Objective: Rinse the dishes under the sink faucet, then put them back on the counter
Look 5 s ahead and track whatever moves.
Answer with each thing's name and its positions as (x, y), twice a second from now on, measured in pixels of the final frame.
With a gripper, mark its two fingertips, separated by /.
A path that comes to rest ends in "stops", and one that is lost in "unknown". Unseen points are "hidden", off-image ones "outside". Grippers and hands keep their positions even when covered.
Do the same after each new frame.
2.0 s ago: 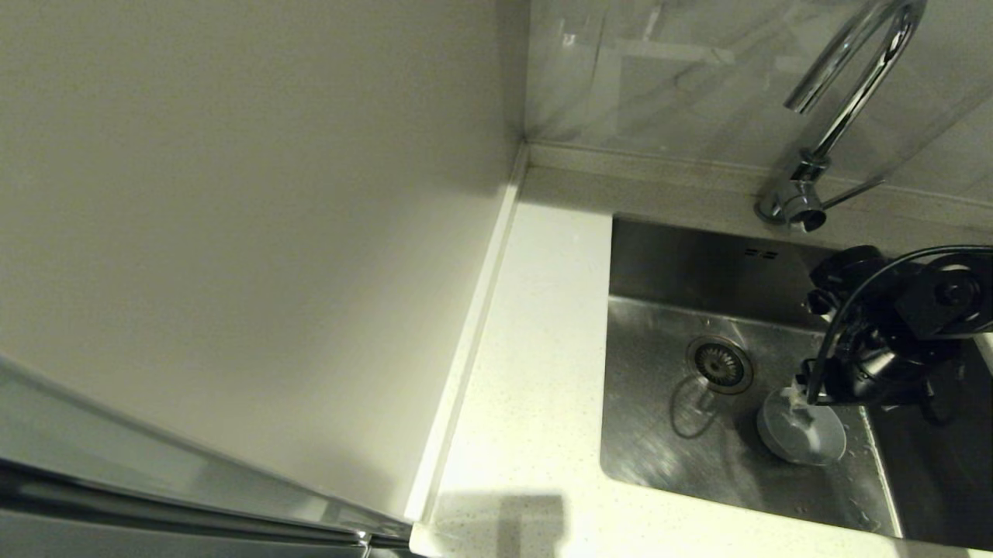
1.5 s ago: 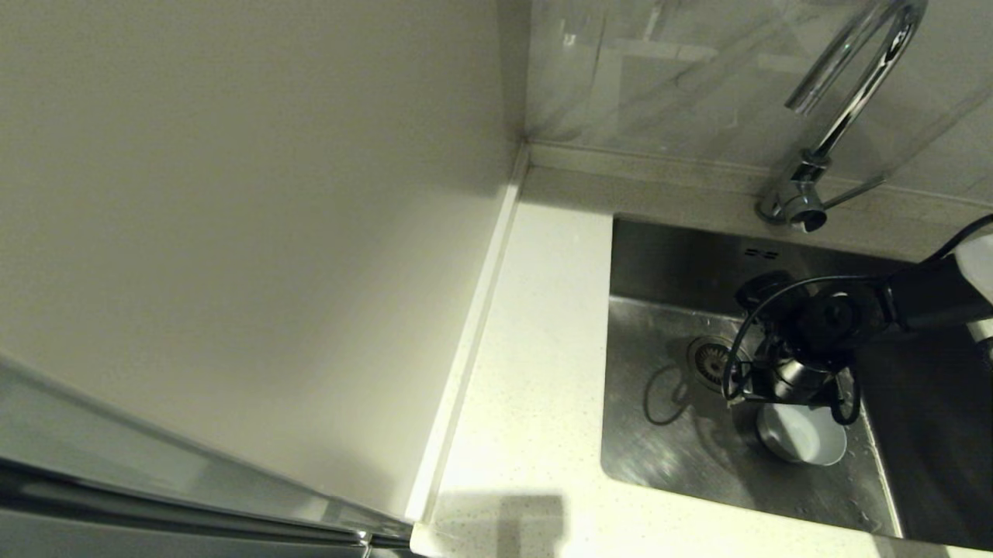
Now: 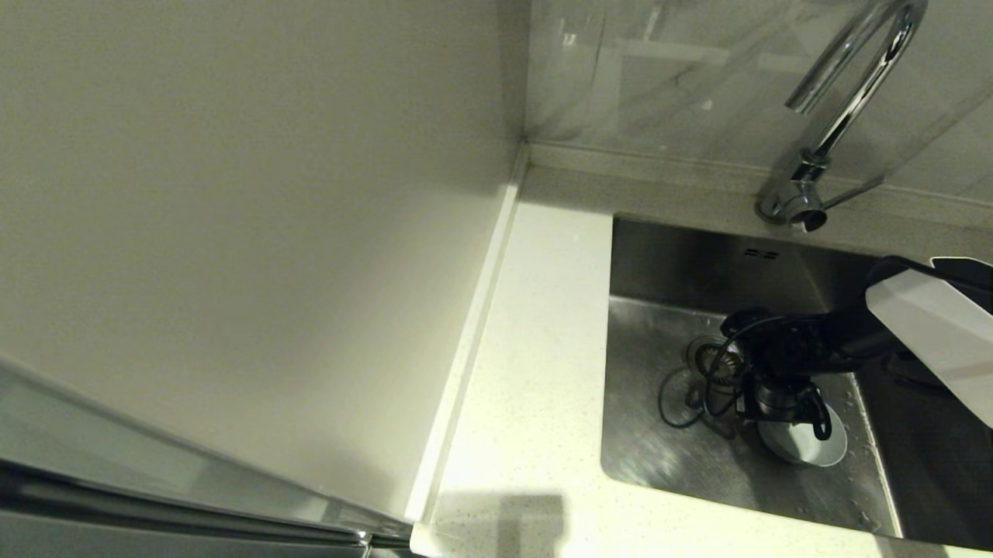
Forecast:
white bowl: (804, 429) (852, 412) (923, 413) (975, 398) (936, 354) (856, 405) (826, 460) (862, 494) (911, 502) hidden hidden
robot's right gripper: (764, 398)/(798, 399) (803, 382)/(804, 382) (927, 399)/(929, 399) (933, 346)/(935, 347) (921, 247)/(922, 250) (805, 292)/(806, 295) (752, 355)/(754, 358) (768, 412)/(770, 415) (870, 365)/(873, 366) outside outside

